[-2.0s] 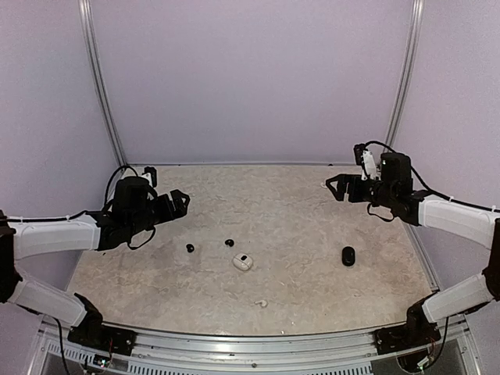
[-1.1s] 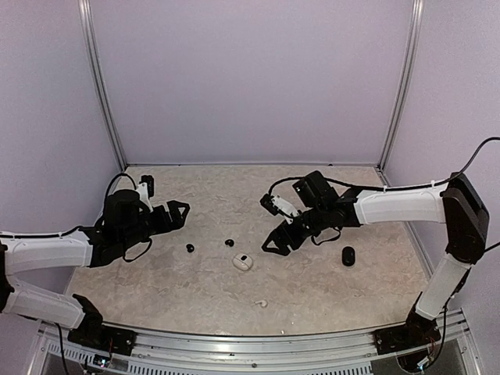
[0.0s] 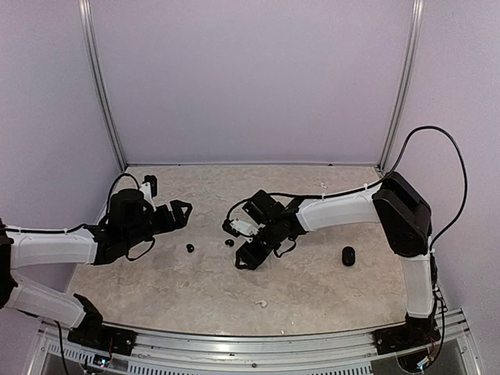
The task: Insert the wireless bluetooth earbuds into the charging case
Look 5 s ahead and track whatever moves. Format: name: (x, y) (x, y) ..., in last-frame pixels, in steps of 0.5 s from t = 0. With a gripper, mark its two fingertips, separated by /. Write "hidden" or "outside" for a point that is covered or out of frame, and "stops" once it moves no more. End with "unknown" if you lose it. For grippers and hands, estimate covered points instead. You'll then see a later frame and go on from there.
white charging case: (243, 262) (243, 262) (246, 247) (241, 207) (241, 203) (240, 199) (238, 196) (239, 199) (218, 242) (192, 294) (184, 320)
robot's left gripper: (166, 212)/(191, 206) (188, 212)/(212, 206) (174, 217)/(197, 211) (195, 211)/(219, 216) (222, 205)/(244, 215) (224, 207)/(244, 216) (227, 199)/(248, 207) (232, 200)/(248, 206) (231, 207)/(239, 210) (209, 213)/(220, 218) (191, 267)/(206, 274)
robot's right gripper: (237, 266)/(247, 256) (238, 266)/(245, 258) (242, 261)/(250, 254) (234, 209)/(243, 206) (235, 206)/(243, 204) (233, 199)/(241, 198) (231, 197)/(239, 197) (231, 200)/(238, 200) (237, 206)/(247, 206) (261, 205)/(271, 199) (261, 233)/(267, 224)

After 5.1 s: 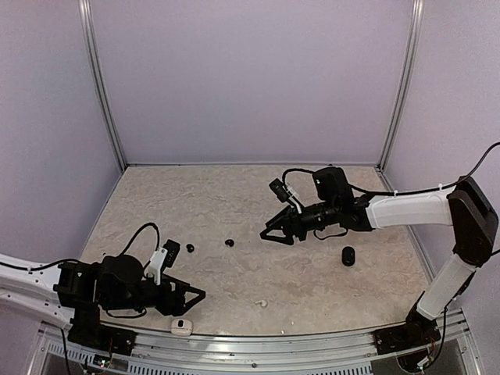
white charging case: (181, 327) (182, 327) (185, 324) (199, 305) (223, 272) (234, 263) (240, 262) (244, 263) (245, 264) (244, 263) (243, 259)
robot's left gripper: (189, 286)/(205, 294) (168, 315)/(189, 322) (176, 321)/(192, 325) (199, 290)/(207, 292) (231, 261)/(237, 265) (243, 253)/(247, 257) (253, 258)/(255, 262) (256, 258)/(258, 262) stops
robot's right gripper: (261, 236)/(267, 226) (261, 240)/(266, 230) (261, 239)/(266, 230) (262, 238)/(268, 229) (271, 238)/(275, 225) (265, 269)/(265, 241) (255, 273)/(255, 236) (251, 281)/(250, 245) (249, 278)/(249, 245) (249, 276)/(248, 247) (247, 270)/(249, 243)

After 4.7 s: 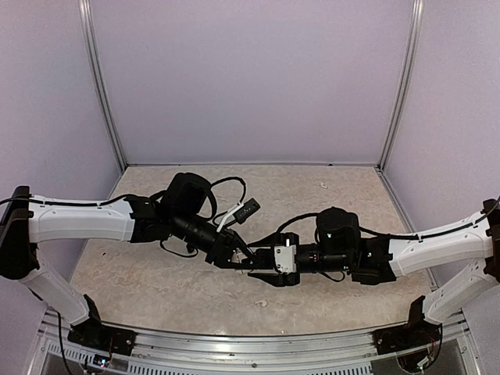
white charging case: (243, 262) (243, 257) (244, 252) (246, 248) (249, 240) (251, 235) (250, 240) (251, 247) (253, 249) (255, 237) (256, 221)
robot's left gripper: (257, 261)/(259, 266) (260, 254)/(261, 257) (260, 256)/(261, 259) (260, 255)/(262, 260) (248, 236)/(250, 241) (249, 231)/(250, 234) (244, 237)/(246, 242) (247, 245)/(249, 253) (252, 247)/(253, 256) (242, 234)/(246, 249) (235, 212)/(240, 229)
robot's right gripper: (249, 275)/(248, 247) (246, 266)/(250, 235) (243, 272)/(246, 239) (244, 267)/(246, 242) (247, 251)/(254, 228) (247, 247)/(257, 219) (262, 248)/(268, 222) (264, 252)/(263, 235) (259, 256)/(258, 244) (258, 247)/(258, 241) (263, 223)/(262, 217)

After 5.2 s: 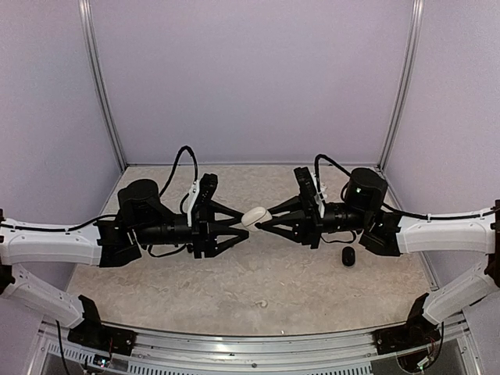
white charging case: (256, 219) (257, 217) (257, 226) (254, 234) (253, 230) (253, 219) (255, 212) (256, 211) (256, 214) (256, 219) (253, 229)
robot's left gripper: (244, 217)/(248, 234) (255, 217)/(257, 230) (255, 228)/(257, 236) (251, 237)/(252, 245) (251, 238)/(252, 248) (245, 220)/(248, 238) (255, 213)/(258, 228) (257, 212)/(261, 227) (259, 214)/(261, 223) (256, 227)/(258, 235) (254, 233)/(255, 241)
robot's right gripper: (264, 223)/(263, 217) (265, 221)/(264, 215) (265, 233)/(263, 218) (262, 240)/(261, 227) (260, 241)/(259, 235) (259, 219)/(259, 212) (263, 215)/(262, 208) (263, 215)/(262, 209) (264, 215)/(263, 209) (264, 229)/(262, 209) (261, 231)/(259, 218)

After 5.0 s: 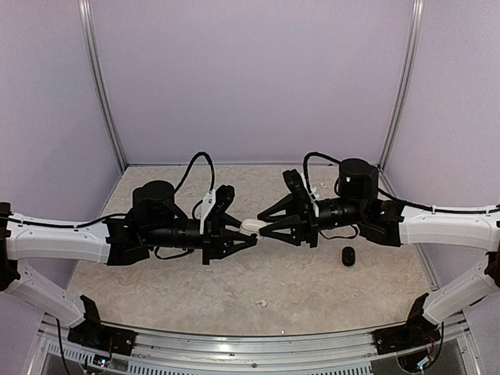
white charging case: (253, 229) (253, 229) (251, 224) (251, 222) (252, 225) (253, 226) (253, 227) (253, 231) (252, 235) (247, 231) (240, 223)
robot's left gripper: (254, 232)/(255, 241) (254, 234)/(255, 242) (256, 225)/(259, 241) (259, 225)/(261, 237) (257, 225)/(259, 237) (252, 226)/(254, 237) (252, 227)/(253, 235) (251, 231)/(252, 241) (252, 240)/(253, 250) (243, 235)/(245, 244) (237, 225)/(239, 234)
robot's right gripper: (261, 231)/(259, 218) (259, 233)/(258, 224) (258, 225)/(256, 217) (257, 224)/(256, 216) (258, 228)/(257, 220) (259, 229)/(258, 222) (260, 233)/(257, 219) (259, 233)/(257, 218) (261, 222)/(260, 208) (271, 210)/(270, 190) (298, 158)/(307, 153)

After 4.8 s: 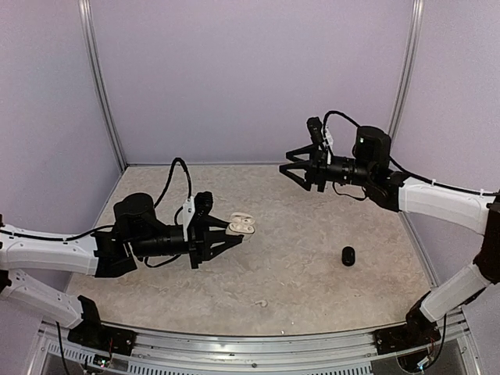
white charging case: (241, 225) (238, 221) (236, 219) (235, 218) (235, 217) (233, 221) (232, 224) stops
white earbud: hidden hidden (323, 185) hidden hidden hidden hidden (296, 274) stops
robot's left gripper: (238, 229)/(240, 238) (235, 224)/(237, 233) (235, 223)/(237, 232) (234, 223)/(236, 232) (233, 222)/(235, 231) (231, 225)/(234, 234) (231, 230)/(233, 239) (230, 230)/(232, 238) stops
robot's right gripper: (282, 168)/(288, 156) (311, 169)/(321, 167) (313, 176)/(323, 173) (315, 183)/(324, 181) (319, 185)/(324, 184) (312, 206)/(316, 205) (289, 258)/(293, 255) (296, 271)/(304, 265) (293, 273)/(299, 266) (292, 277)/(297, 269) (292, 278)/(295, 273)

